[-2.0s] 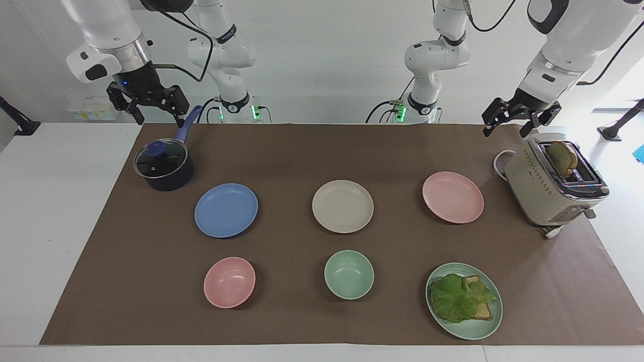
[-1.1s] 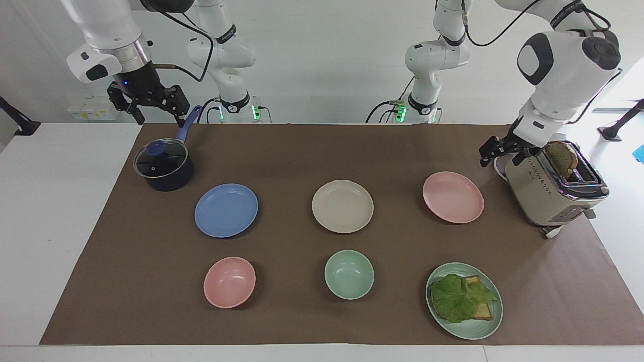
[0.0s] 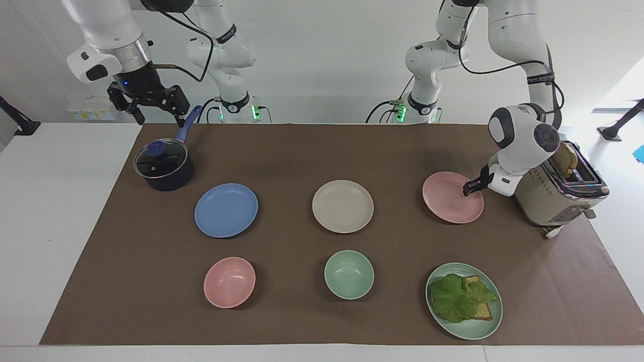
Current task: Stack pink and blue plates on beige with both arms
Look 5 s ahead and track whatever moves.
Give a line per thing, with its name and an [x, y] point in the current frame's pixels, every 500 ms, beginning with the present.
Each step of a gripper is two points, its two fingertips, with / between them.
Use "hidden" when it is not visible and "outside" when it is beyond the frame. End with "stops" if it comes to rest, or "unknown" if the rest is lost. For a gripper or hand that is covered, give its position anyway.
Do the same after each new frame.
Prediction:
pink plate: [453, 197] [450, 197] [438, 190] [388, 186] [356, 191] [347, 202] stops
robot's left gripper: [466, 195]/[478, 190] [478, 187]/[479, 186] [465, 180]/[466, 180] [415, 179]/[416, 179] [380, 193]/[382, 193] [372, 198]/[380, 198] [377, 196]/[403, 197] [438, 184]/[467, 184] [477, 155]/[512, 155] stops
robot's right gripper: [143, 122]/[180, 124] [143, 122]/[180, 124] [143, 122]/[180, 124] [142, 122]/[180, 124] [142, 122]/[180, 124] [142, 122]/[180, 124] [143, 122]/[180, 124] [143, 121]/[180, 124] [140, 125]/[177, 127] [153, 159]/[187, 161] [173, 204]/[203, 205]

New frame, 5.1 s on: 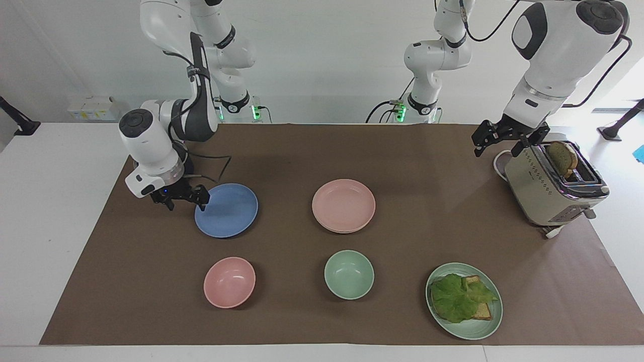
blue plate: [226, 210] [226, 210] [227, 211] [235, 208] [267, 195] [312, 200] [337, 208] [344, 203] stops
robot's right gripper: [173, 208]/[202, 209] [183, 213]/[206, 212] [197, 214]/[198, 214] [197, 211]/[198, 211] [227, 197]/[228, 197] [284, 200]/[285, 200] [305, 206]/[306, 206] [311, 200]/[312, 200] [315, 197]/[316, 197] [308, 198]/[323, 198] [260, 193]/[288, 194]

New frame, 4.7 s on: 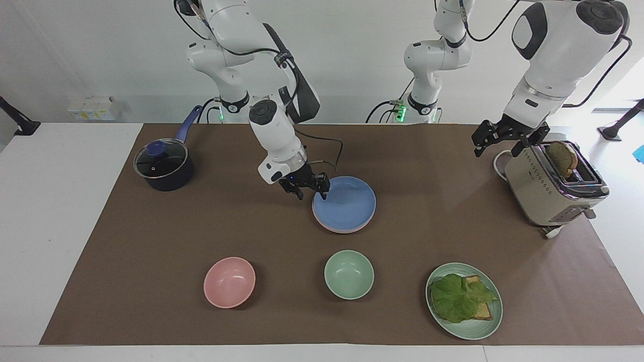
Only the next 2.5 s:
robot's right gripper: [301, 198]/[322, 197] [234, 186]/[263, 189] [170, 146]/[200, 150] [146, 123]/[181, 131] [147, 127]/[183, 133] [154, 123]/[190, 127]

